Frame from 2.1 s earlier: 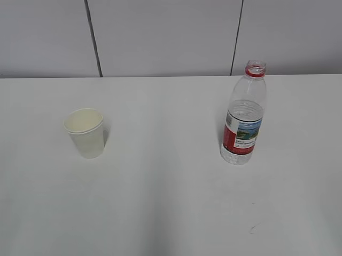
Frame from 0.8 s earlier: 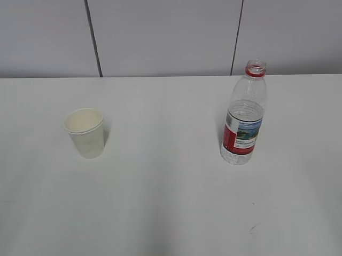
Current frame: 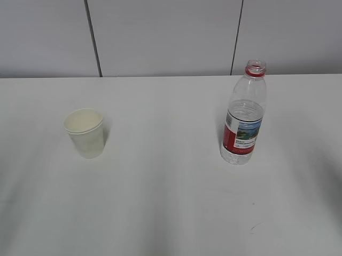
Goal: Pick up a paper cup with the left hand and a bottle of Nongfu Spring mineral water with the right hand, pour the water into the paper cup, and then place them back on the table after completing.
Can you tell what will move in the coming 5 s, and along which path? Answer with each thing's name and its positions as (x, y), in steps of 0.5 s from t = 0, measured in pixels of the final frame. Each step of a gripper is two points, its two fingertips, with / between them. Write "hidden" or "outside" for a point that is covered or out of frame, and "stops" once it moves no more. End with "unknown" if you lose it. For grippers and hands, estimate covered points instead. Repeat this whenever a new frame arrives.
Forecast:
robot's left gripper: outside outside outside (16, 127)/(40, 132) (52, 146)/(71, 152) (58, 149)/(77, 156) (70, 141)/(95, 149) (82, 133)/(105, 139) (86, 135)/(102, 139) stops
robot's right gripper: outside (341, 81)/outside (321, 90)/outside (314, 87)/outside (317, 72)/outside (318, 69)/outside (319, 65)/outside (319, 65)/outside (312, 71)/(341, 67) (303, 105)/(331, 98) (285, 113)/(310, 106)

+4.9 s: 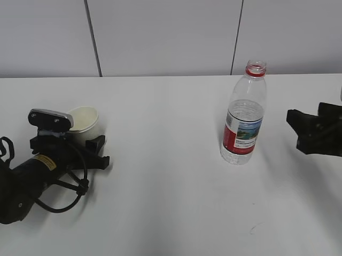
white paper cup: (83, 131) (83, 131) (83, 131) (83, 131) (85, 131) (96, 135) (113, 142) (129, 146) (145, 144) (151, 143) (153, 146)
clear water bottle with red label: (244, 116) (244, 116) (245, 114) (245, 113) (244, 111) (245, 110) (244, 109) (240, 111) (226, 97) (214, 88) (210, 90)
robot's left gripper: (87, 135)/(102, 139) (87, 135)/(102, 139) (87, 135)/(102, 139) (87, 135)/(102, 139) (87, 135)/(102, 139) (100, 138)/(114, 144) (118, 147)/(130, 154) (132, 148)/(143, 158) (158, 148)/(169, 160) (159, 148)/(170, 160) (161, 151)/(172, 163)
robot's right gripper: (290, 114)/(316, 108) (264, 131)/(293, 125) (244, 131)/(268, 125) (231, 124)/(254, 116) (226, 120)/(248, 112) (229, 119)/(244, 114) (227, 121)/(242, 115) (225, 123)/(239, 115) (214, 116)/(226, 104) (207, 101)/(216, 82) (209, 100)/(214, 79)

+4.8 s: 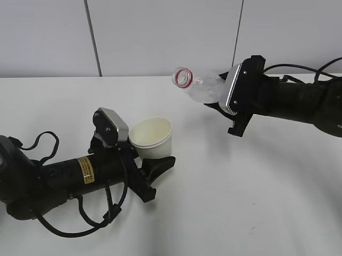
white paper cup: (152, 143) (156, 150) (161, 155) (164, 156) stops
robot's left gripper: (161, 149)/(171, 161) (164, 155)/(174, 168) (170, 160)/(179, 174) (173, 162)/(182, 176) stops
robot's right gripper: (208, 100)/(215, 80) (209, 100)/(213, 79) (211, 99)/(214, 77) (212, 98)/(213, 77) (212, 97)/(212, 76) (211, 94)/(210, 73) (210, 91)/(209, 70) (210, 90)/(209, 69) stops

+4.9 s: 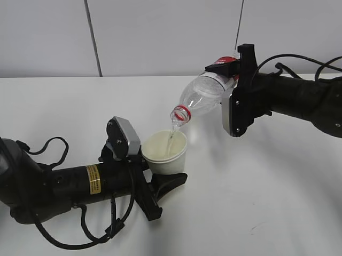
white paper cup: (164, 157) (164, 157) (164, 157) (164, 157) (164, 157) (161, 153) (156, 146) (148, 139) (141, 133) (110, 121) (90, 118)
clear water bottle with red label: (207, 89) (207, 89) (207, 88) (207, 88) (207, 86) (208, 82) (211, 73) (222, 66) (238, 60) (243, 67) (242, 70)
robot's left gripper: (173, 163)/(183, 177) (173, 163)/(182, 178) (173, 163)/(182, 178) (173, 164)/(182, 178) (173, 163)/(182, 178) (170, 159)/(180, 173) (164, 151)/(175, 163) (158, 146)/(170, 156) (148, 139)/(160, 148) (118, 127)/(131, 133) (94, 120)/(108, 125)
robot's right gripper: (211, 88)/(210, 68) (212, 88)/(211, 67) (212, 87)/(211, 67) (212, 87)/(211, 67) (211, 86)/(211, 66) (210, 87)/(213, 65) (206, 85)/(217, 67) (207, 77)/(221, 67) (223, 71)/(240, 66) (227, 78)/(244, 74) (226, 80)/(242, 76)

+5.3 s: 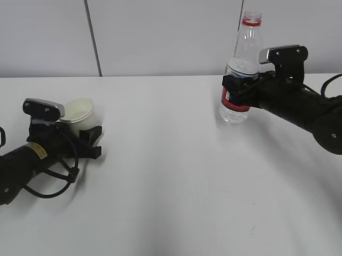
clear water bottle with red label: (242, 70) (242, 70) (241, 68) (241, 67) (238, 79) (235, 89) (235, 91) (233, 92) stops
robot's left gripper: (86, 125)/(100, 129) (89, 124)/(103, 128) (88, 127)/(103, 132) (82, 127)/(103, 131) (72, 124)/(95, 128) (62, 128)/(87, 133) (62, 127)/(86, 132) (63, 128)/(87, 133) (64, 128)/(88, 134) (62, 125)/(86, 130) (50, 133)/(76, 139)
robot's right gripper: (226, 80)/(242, 76) (226, 79)/(242, 76) (226, 77)/(242, 74) (226, 76)/(242, 72) (223, 88)/(239, 84) (220, 100)/(235, 97) (220, 100)/(235, 96) (215, 100)/(237, 94) (219, 107)/(241, 101) (228, 112)/(252, 105) (246, 120)/(270, 112)

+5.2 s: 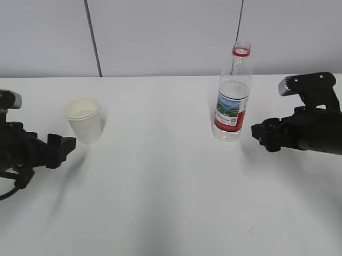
robot's left gripper: (43, 139)/(69, 142) (4, 154)/(34, 154) outside/(0, 167) outside outside outside outside stops
robot's right gripper: (256, 131)/(281, 126) (304, 152)/(337, 150) (333, 190)/outside (330, 187)/outside (336, 180)/outside outside outside stops

